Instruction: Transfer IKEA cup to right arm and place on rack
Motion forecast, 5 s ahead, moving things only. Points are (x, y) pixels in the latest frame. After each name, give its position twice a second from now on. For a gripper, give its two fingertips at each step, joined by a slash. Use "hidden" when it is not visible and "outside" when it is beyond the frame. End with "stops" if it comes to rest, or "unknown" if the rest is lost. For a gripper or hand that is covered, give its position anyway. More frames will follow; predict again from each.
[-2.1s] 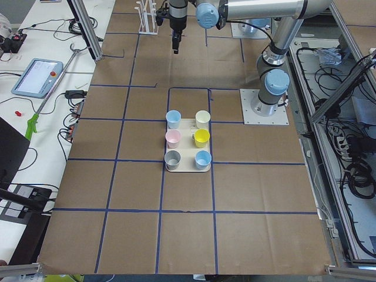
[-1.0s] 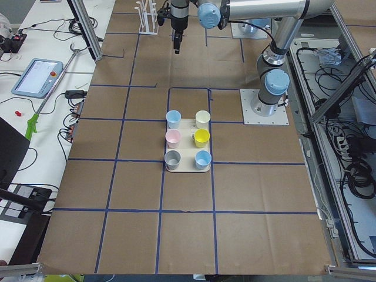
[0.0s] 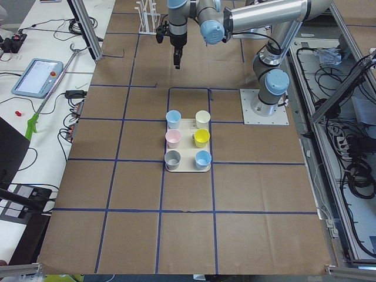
light blue cup: (173, 119) (173, 119) (173, 119) (173, 119) (173, 119) (172, 119) (171, 117) (169, 116) (164, 103) (156, 87) (149, 69)
robot's left gripper: (178, 73)/(180, 60) (179, 96)/(182, 82) (177, 107)/(180, 94) (174, 115)/(175, 102) (173, 118)/(174, 106) (173, 118)/(174, 106) (174, 116)/(174, 112) (171, 111)/(171, 110) (166, 97)/(166, 97) (158, 80)/(158, 80) (151, 65)/(152, 64)
robot's right gripper: outside outside outside outside outside outside outside outside outside (174, 1)/(177, 0) outside/(171, 4)

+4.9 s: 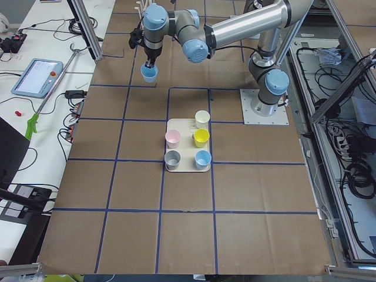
light blue cup: (149, 73) (150, 56) (151, 38) (161, 27) (166, 24) (167, 23) (166, 22) (165, 21) stops
robot's left gripper: (152, 67)/(152, 67) (151, 46)/(151, 46) (159, 32)/(159, 32) (167, 24)/(167, 24) (173, 22)/(174, 22) (174, 21)/(174, 21) (170, 23)/(171, 22) (171, 20)/(172, 20) stops
robot's right gripper: outside/(172, 3) outside/(167, 7) outside/(168, 9) outside/(168, 7) outside/(169, 12) (164, 3)/(171, 17) (164, 4)/(172, 18) (161, 8)/(170, 22) (159, 8)/(167, 22) (160, 11)/(168, 24) (160, 12)/(169, 25)

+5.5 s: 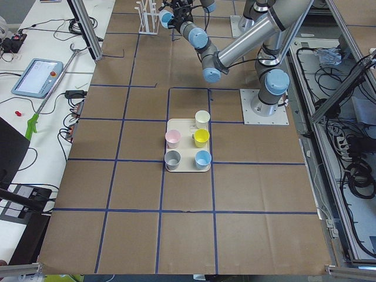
light blue cup: (166, 19) (166, 19) (166, 19) (164, 18) (158, 13) (152, 9) (148, 5) (143, 2) (138, 0) (134, 0) (135, 1)
robot's left gripper: (173, 18)/(173, 18) (173, 18)/(173, 18) (172, 18)/(173, 17) (168, 19)/(175, 17) (160, 26)/(174, 19) (147, 44)/(158, 34) (139, 62)/(146, 49) (142, 62)/(145, 50) (159, 57)/(162, 45) (174, 50)/(175, 38) (184, 59)/(185, 47)
robot's right gripper: (160, 12)/(168, 25) (160, 14)/(167, 25) (160, 15)/(166, 25) (160, 15)/(166, 25) (158, 14)/(164, 23) (147, 2)/(152, 12) outside outside outside outside outside

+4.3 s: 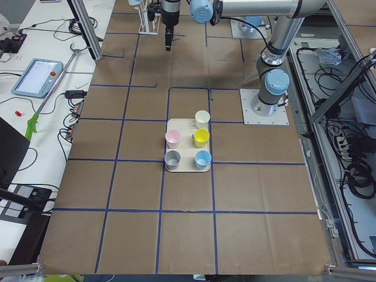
light blue cup: (134, 0) (134, 0) (135, 3) (135, 7) (136, 11) (137, 14) stops
cream cup: (203, 119) (203, 119) (203, 119) (203, 119) (203, 119) (203, 119) (203, 119) (203, 119) (202, 120) (192, 108) (182, 96)
robot's left gripper: (170, 51)/(171, 39) (179, 54)/(180, 42) (191, 71)/(192, 59) (202, 92)/(202, 78) (204, 106)/(204, 92) (203, 112)/(203, 99) (202, 118)/(202, 105) (202, 120)/(202, 108) (201, 115)/(201, 114) (195, 106)/(195, 106) (184, 89)/(184, 88)
robot's right gripper: outside outside (131, 2)/outside (131, 5)/outside (132, 5)/(132, 1) (134, 7)/(133, 1) (133, 6)/outside outside outside outside outside/(159, 3)

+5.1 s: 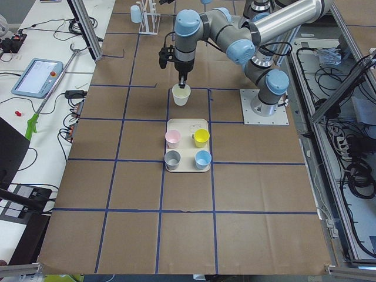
cream cup: (181, 95) (157, 71) (133, 48) (130, 35) (140, 29) (150, 22) stops
robot's left gripper: (182, 88)/(182, 88) (149, 76)/(149, 76) (129, 48)/(130, 47) (138, 31)/(138, 31) (149, 26)/(149, 26) (156, 21)/(157, 21) (158, 22)/(159, 22) stops
robot's right gripper: outside/(160, 4) outside/(162, 4) outside/(162, 4) outside/(161, 4) outside/(161, 4) outside/(161, 4) outside/(162, 7) outside/(162, 13) (154, 3)/(161, 17) (153, 8)/(161, 23) (152, 9)/(159, 24)

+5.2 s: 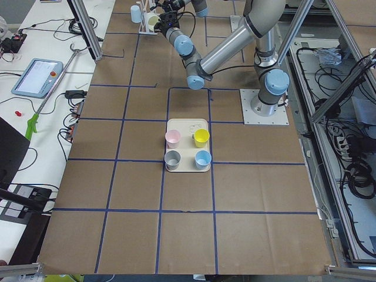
cream cup: (152, 22) (152, 22) (152, 22) (152, 22) (152, 22) (153, 21) (152, 19) (150, 16) (147, 11) (142, 5) (140, 2)
robot's left gripper: (160, 21)/(160, 21) (160, 21)/(160, 21) (159, 21)/(160, 21) (160, 21)/(160, 21) (160, 21)/(160, 20) (157, 21)/(161, 20) (153, 22)/(166, 19) (148, 27)/(163, 22) (140, 37)/(155, 30) (119, 38)/(133, 29) (114, 40)/(124, 29)
robot's right gripper: (151, 11)/(159, 25) (148, 12)/(156, 26) (145, 13)/(153, 27) (145, 15)/(153, 29) (145, 16)/(152, 28) (145, 17)/(151, 27) (145, 16)/(151, 27) (145, 15)/(151, 26) (138, 4)/(143, 14) outside/(138, 1) outside

